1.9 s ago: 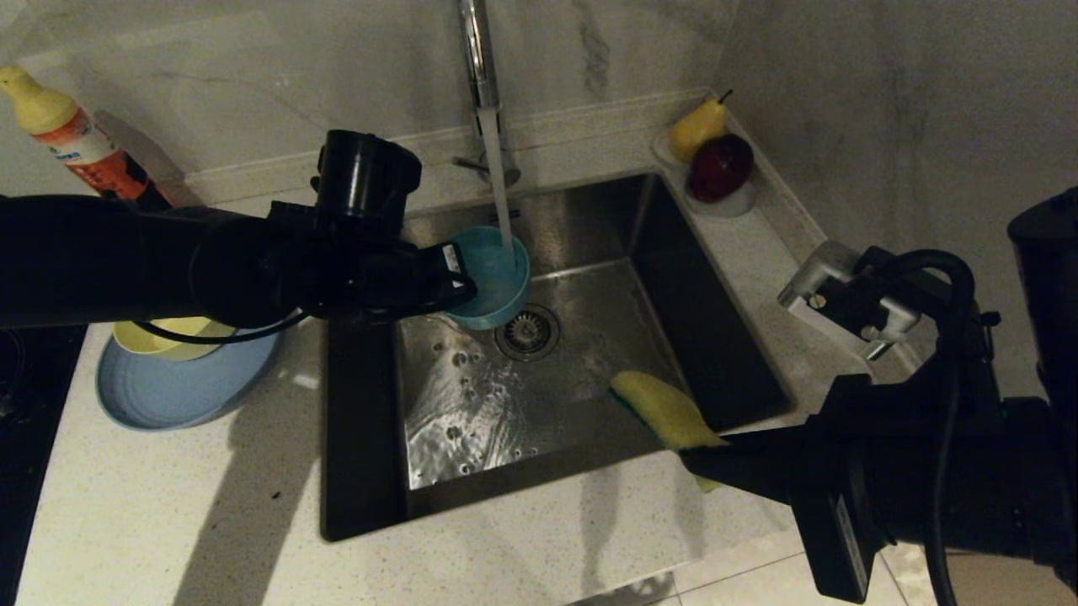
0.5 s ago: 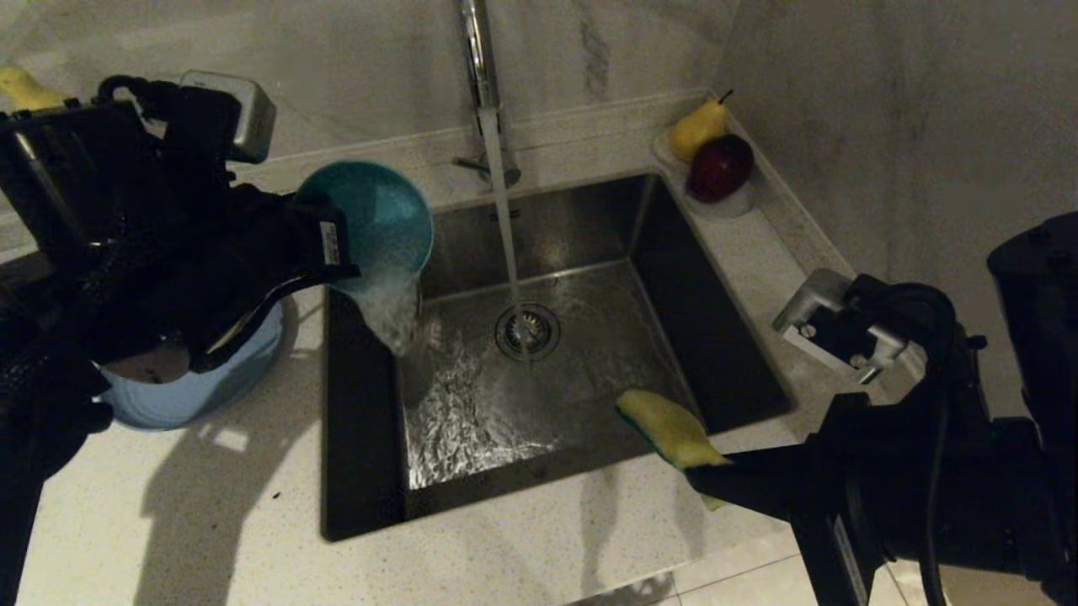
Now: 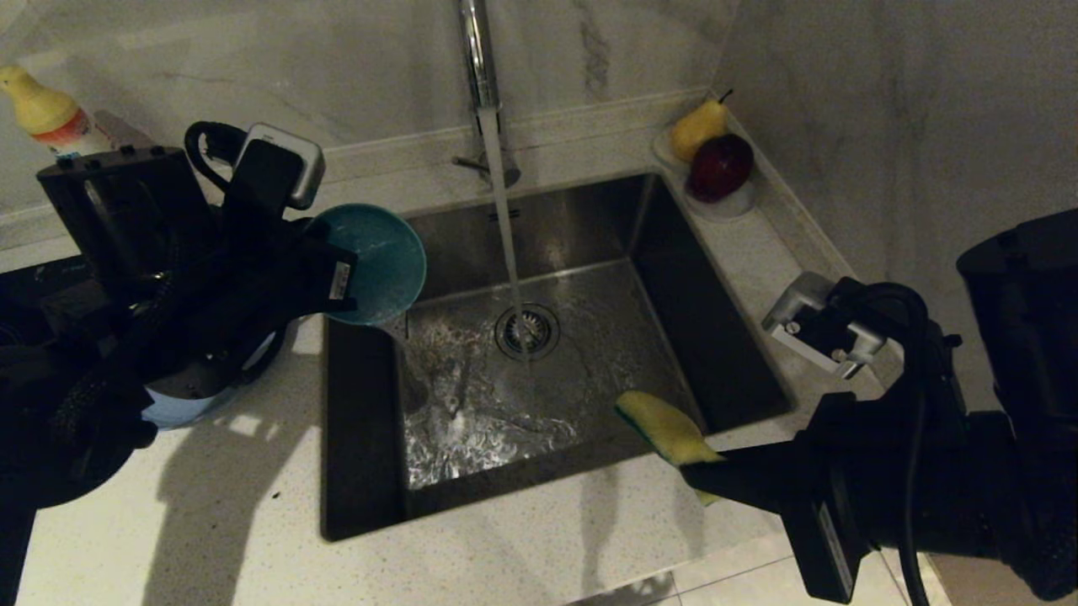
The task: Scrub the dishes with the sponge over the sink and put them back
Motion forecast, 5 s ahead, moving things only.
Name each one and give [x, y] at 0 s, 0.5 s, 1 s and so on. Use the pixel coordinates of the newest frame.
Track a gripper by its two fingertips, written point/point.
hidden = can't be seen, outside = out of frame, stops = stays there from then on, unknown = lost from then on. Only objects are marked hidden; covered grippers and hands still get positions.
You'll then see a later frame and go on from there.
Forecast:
teal bowl: [366, 264] [364, 269] [372, 266] [368, 234] [364, 201] [392, 241] [425, 291] [428, 320] [437, 318] [443, 325] [450, 333]
yellow and green sponge: [674, 443] [662, 439] [660, 441] [660, 438] [660, 435] [653, 428] [645, 422] [632, 399] [605, 374] [571, 361] [536, 350]
robot's left gripper: [314, 227]/[319, 229] [317, 226]/[321, 228] [326, 218]/[330, 220] [296, 147]/[301, 148] [300, 145]/[305, 147] [320, 162]/[324, 163] [398, 286]/[401, 286] [395, 307]/[398, 307] [403, 305]/[407, 305] [418, 294]/[422, 294] [420, 304]/[423, 304]
robot's right gripper: [682, 490]/[684, 488] [671, 489]/[673, 487] [669, 489]/[671, 487] [668, 486]/[669, 484] [669, 482]/[670, 480] [674, 478]/[675, 476] [653, 473]/[654, 471] [642, 456]/[643, 455] [616, 431]/[617, 431] [524, 448]/[526, 448] [506, 392]/[508, 392]

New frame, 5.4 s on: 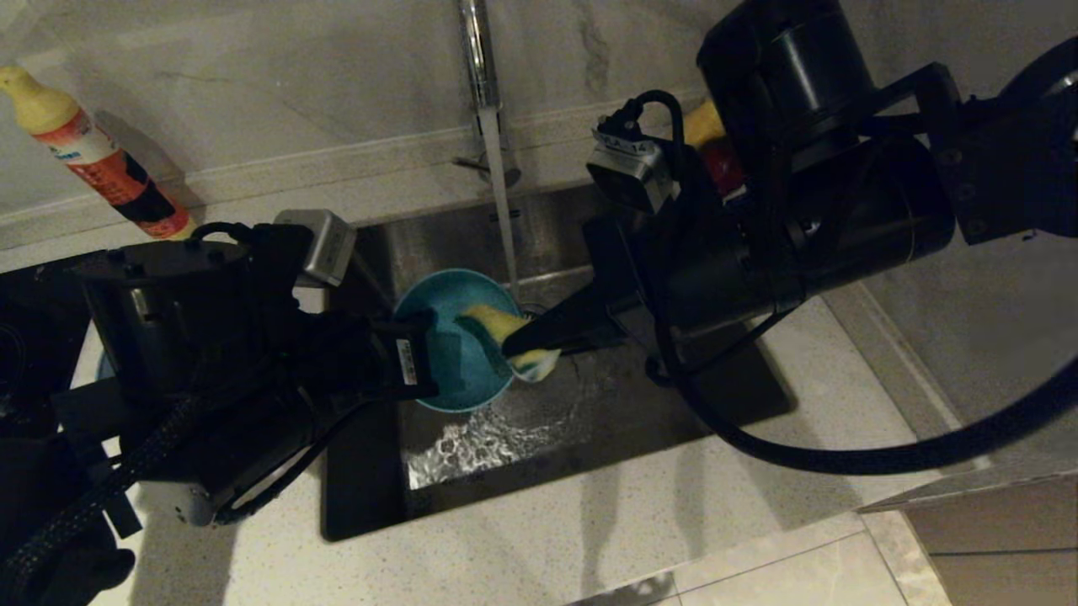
teal bowl: [455, 340] [470, 355] [472, 360] [472, 367] [472, 374] [469, 366] [467, 357] [463, 349] [463, 342] stops
yellow and green sponge: [509, 342] [515, 337] [515, 342] [510, 342] [504, 342] [494, 351] [485, 361] [473, 375] [463, 388] [473, 382] [494, 359]
robot's left gripper: [421, 315]/[425, 315] [433, 326]/[437, 326] [435, 329]/[439, 330] [436, 331]/[440, 332] [436, 338]/[440, 339] [432, 345]/[435, 346] [427, 330]/[431, 331] [425, 316]/[429, 316] stops
robot's right gripper: [491, 370]/[493, 371] [501, 357]/[503, 358] [495, 359]/[496, 360] [475, 368]/[477, 369] [480, 351]/[482, 351] [492, 330]/[494, 330] [487, 368]/[489, 369] [449, 403]/[451, 404] [441, 432]/[443, 432] [461, 433]/[463, 434] [485, 393]/[487, 393]

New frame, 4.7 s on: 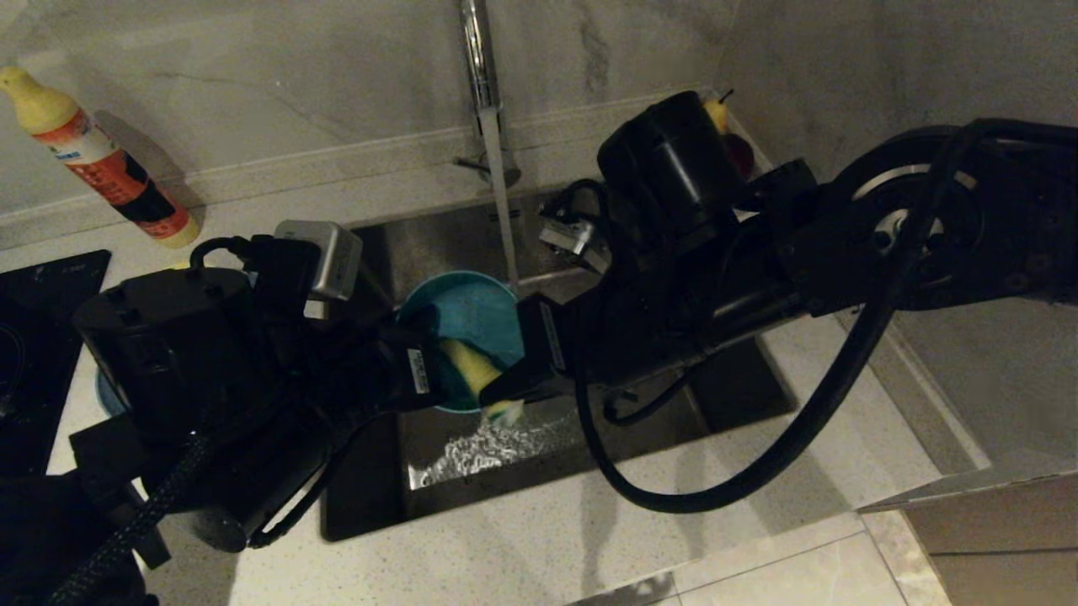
yellow and green sponge: [478, 379] [502, 349] [493, 337] [473, 347] [463, 375] [466, 378] [494, 349] [491, 320] [486, 320] [538, 303] [649, 258]
robot's left gripper: [421, 311]/[425, 311] [417, 310]/[421, 310] [413, 323]/[418, 323] [407, 315]/[412, 316] [409, 317]/[413, 317] [409, 311]/[413, 311] [407, 308]/[411, 308] [412, 318]/[416, 318] [421, 327]/[425, 328] [412, 314]/[416, 314] [396, 313]/[399, 313]
robot's right gripper: [469, 419]/[471, 419] [490, 381]/[492, 381] [476, 347]/[478, 348] [450, 372]/[452, 372] [441, 407]/[444, 407] [448, 424]/[450, 425] [492, 375]/[494, 375] [490, 318]/[492, 319] [477, 334]/[479, 335] [534, 312]/[536, 313] [653, 251]/[654, 253]

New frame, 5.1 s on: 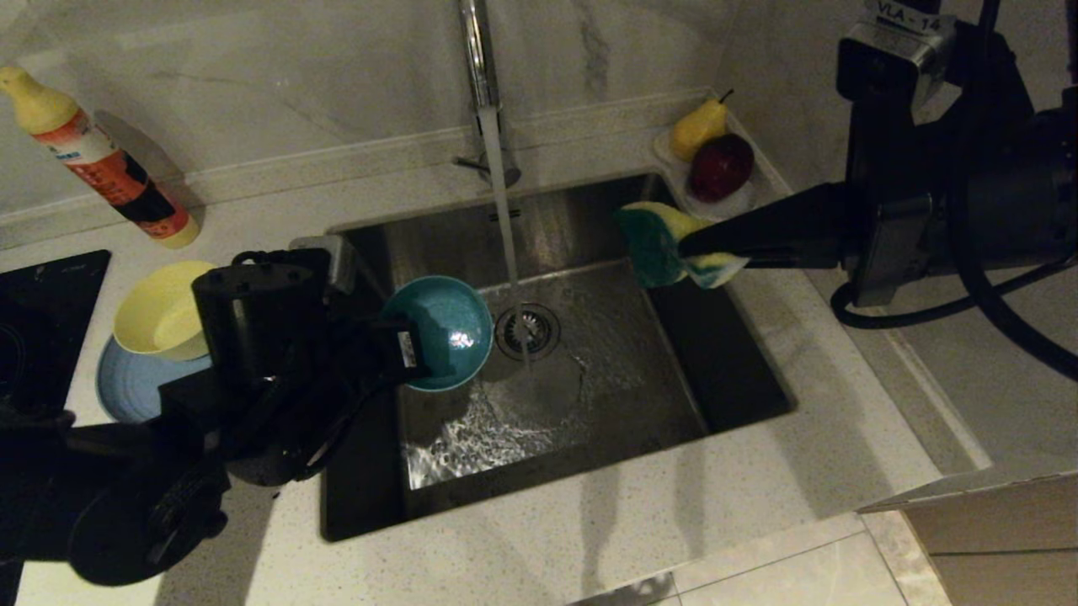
teal bowl: [436, 333] [462, 321] [486, 310] [488, 322] [489, 333] [496, 335] [497, 332] [445, 292] [385, 246] [365, 216] [359, 188]
yellow and green sponge: [679, 246] [687, 265] [694, 283] [694, 293] [695, 296] [694, 301] [698, 301] [700, 309] [702, 318] stops
robot's left gripper: [395, 319]/[399, 319] [431, 309]/[434, 308] [448, 310]/[451, 309] [450, 325]/[453, 324] [450, 336]/[453, 335] [459, 335]/[462, 335] [462, 332]/[465, 331] [407, 315]/[410, 314] [335, 241]/[338, 240] [317, 210]/[321, 211] [302, 159]/[306, 160]
robot's right gripper: [674, 262]/[675, 263] [689, 295]/[690, 296] [694, 302]/[695, 303] [694, 311]/[695, 312] [696, 318]/[697, 319] [694, 322]/[695, 323] [696, 323]/[697, 324] [709, 327]/[710, 328] [707, 341]/[708, 342] stops

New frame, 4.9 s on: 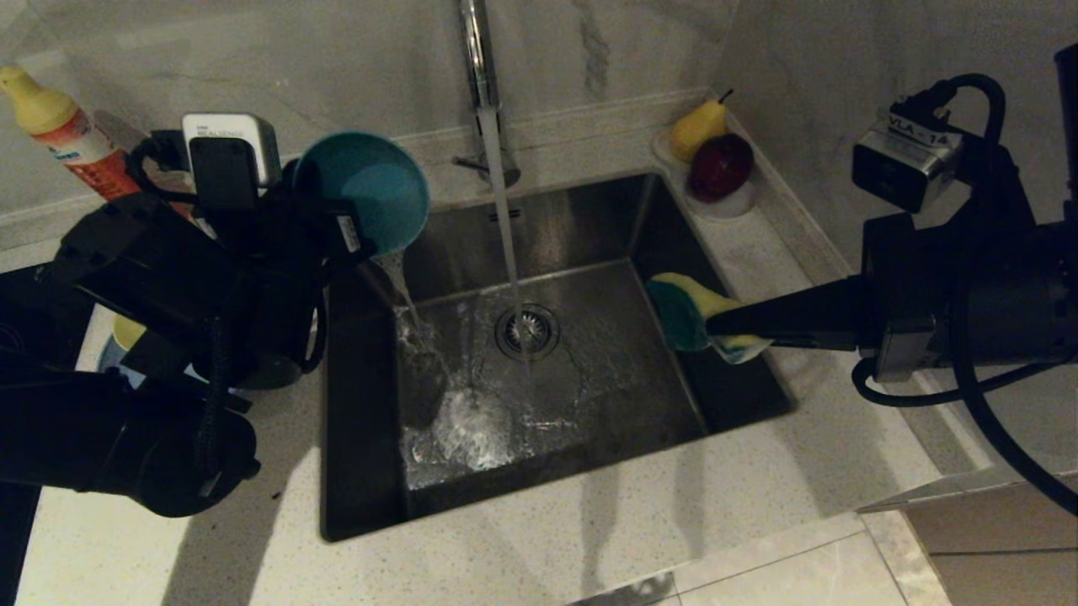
teal bowl: [360, 195] [348, 143] [345, 141] [382, 212] [338, 194] [127, 170] [42, 217] [3, 280] [3, 288] [11, 289] [13, 294]
yellow and green sponge: [704, 318] [704, 320] [706, 318] [712, 337] [722, 352] [736, 372] [739, 379] [738, 380] [743, 397] stops
robot's left gripper: [305, 170]/[310, 170] [291, 114]/[296, 114] [285, 110]/[290, 110] [336, 197]/[340, 197] [308, 210]/[312, 209] [76, 202]/[81, 199] outside outside outside outside outside
robot's right gripper: [705, 340]/[706, 341] [706, 343]/[706, 344] [707, 343]/[708, 344] [710, 366]/[711, 366] [723, 378]/[725, 379] [742, 403]/[742, 404] [752, 406]/[753, 406] [744, 410]/[745, 411] [746, 428]/[747, 429] [749, 429]/[749, 430] [754, 436]/[755, 437]

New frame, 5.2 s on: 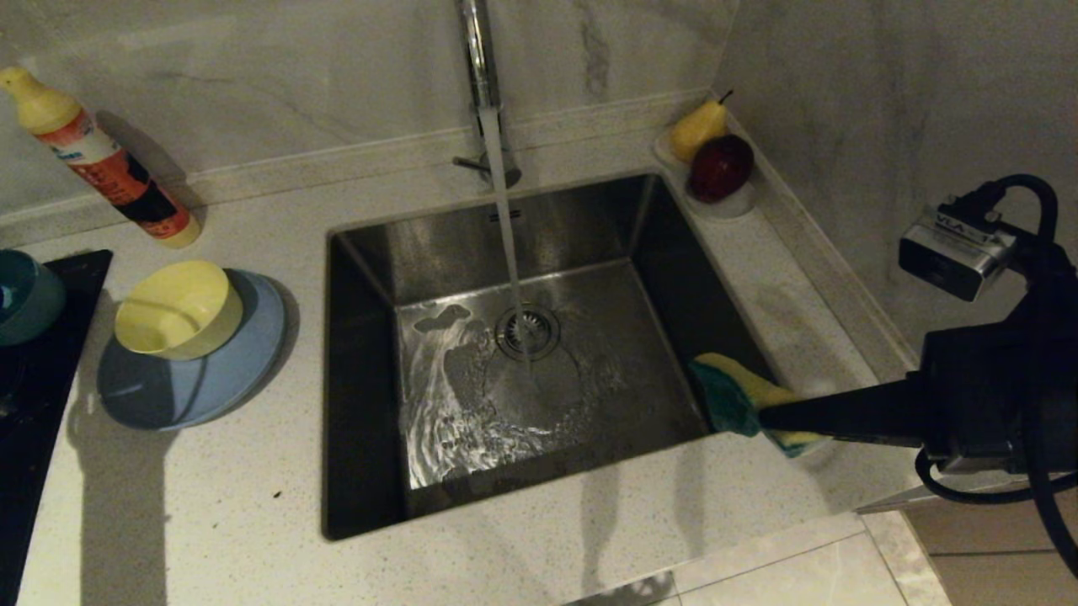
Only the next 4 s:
yellow and green sponge: [753, 401] [761, 409] [761, 413] [761, 417] [761, 425] [760, 433] [760, 441] stops
robot's left gripper: outside outside outside outside [23, 337]/[63, 307] [19, 403]/[103, 348] [26, 436]/[125, 372] [50, 447]/[148, 381] [74, 427]/[160, 356]
robot's right gripper: [760, 435]/[761, 435] [769, 443]/[770, 443] [771, 448]/[771, 449] [766, 451]/[767, 451] [764, 460]/[765, 461] [766, 476]/[766, 476] stops

